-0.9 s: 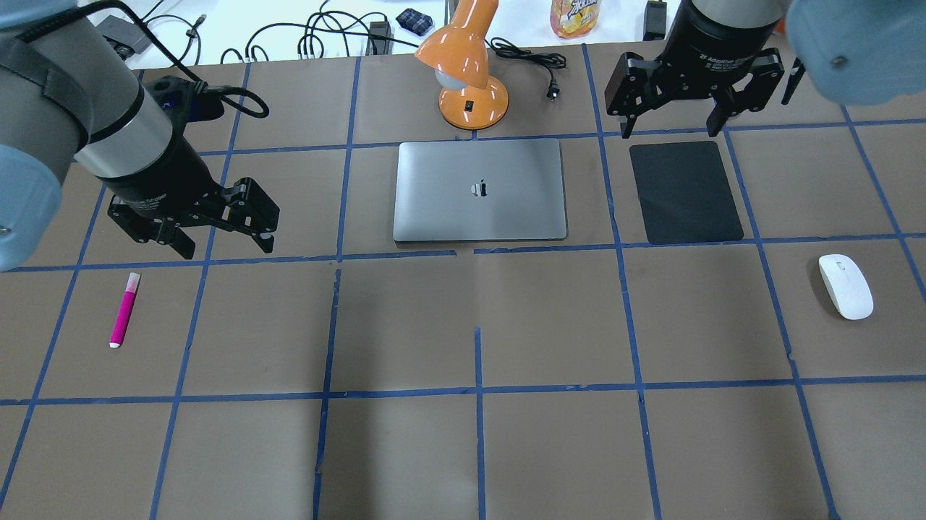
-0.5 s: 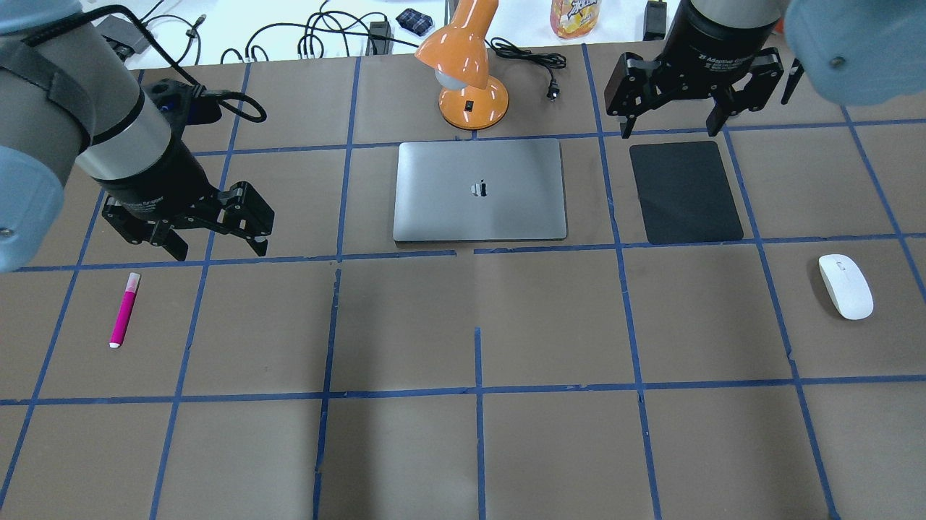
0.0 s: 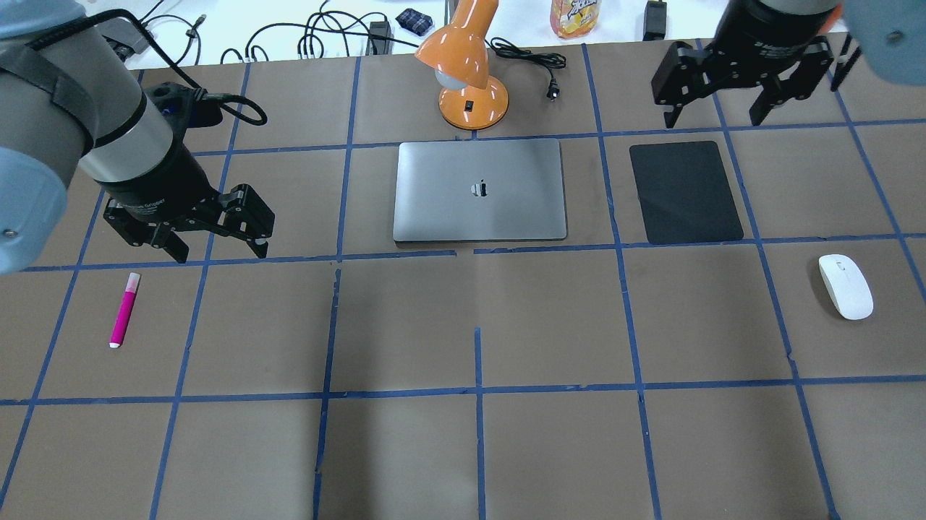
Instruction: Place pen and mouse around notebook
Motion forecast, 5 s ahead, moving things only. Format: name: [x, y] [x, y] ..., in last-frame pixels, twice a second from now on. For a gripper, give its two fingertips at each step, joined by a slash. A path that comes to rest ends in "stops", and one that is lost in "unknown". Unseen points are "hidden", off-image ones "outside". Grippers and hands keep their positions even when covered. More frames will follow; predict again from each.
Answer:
pink pen: [124, 311] [124, 311] [124, 311] [124, 311] [124, 311] [124, 311] [124, 311] [125, 310] [133, 290] [142, 271] [156, 252]
white computer mouse: [846, 286] [846, 286] [846, 286] [846, 286] [846, 286] [846, 286] [847, 286] [849, 281] [794, 250] [739, 218] [687, 189]
robot's left gripper: [190, 257]/[263, 252] [182, 250]/[253, 243] [89, 261]/[155, 249] [52, 285]/[110, 283] [69, 304]/[120, 304] [83, 309]/[130, 309] [98, 312]/[135, 312] [110, 313]/[129, 313] [111, 310]/[119, 310] [102, 291]/[111, 289] [154, 260]/[162, 256]
robot's right gripper: [670, 122]/[749, 120] [813, 152]/[884, 146] [847, 214]/[911, 208] [812, 255]/[868, 247] [821, 275]/[875, 268] [821, 287]/[872, 281] [828, 289]/[861, 286] [816, 263]/[851, 261] [730, 203]/[764, 202] [675, 188]/[707, 188] [669, 191]/[701, 191]

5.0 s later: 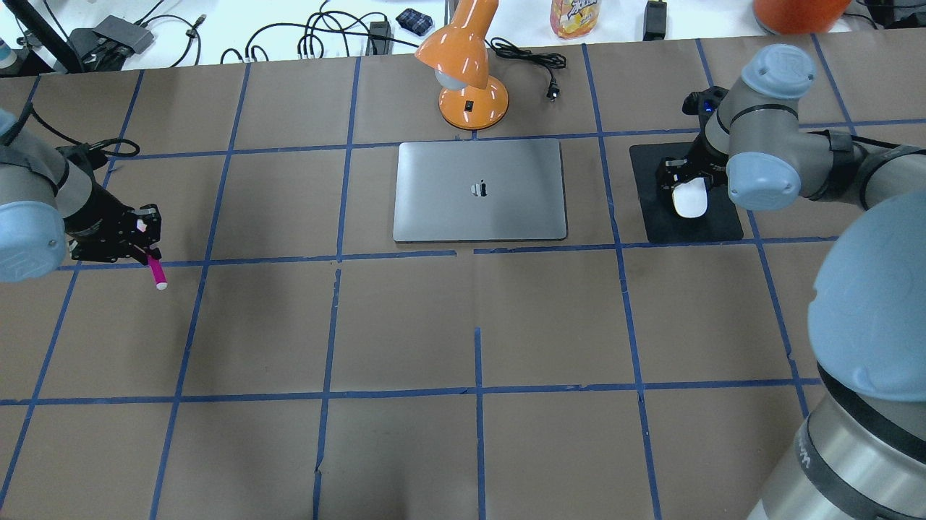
pink pen: [150, 253] [219, 249] [321, 254] [380, 267] [454, 290] [473, 287] [479, 281] stops
robot's left gripper: [149, 261]/[157, 256] [220, 256]/[227, 250] [320, 260]/[325, 252] [402, 278]/[405, 270] [457, 297]/[460, 289] [481, 289]/[482, 281] [463, 282]/[479, 247] [384, 236]/[424, 200] [322, 217]/[374, 194] [268, 210]/[327, 193] [200, 228]/[267, 222]
robot's right gripper: [670, 191]/[701, 191] [667, 182]/[716, 182] [696, 161]/[755, 162] [742, 173]/[819, 173] [735, 172]/[817, 173] [664, 133]/[745, 134] [640, 117]/[718, 118] stops

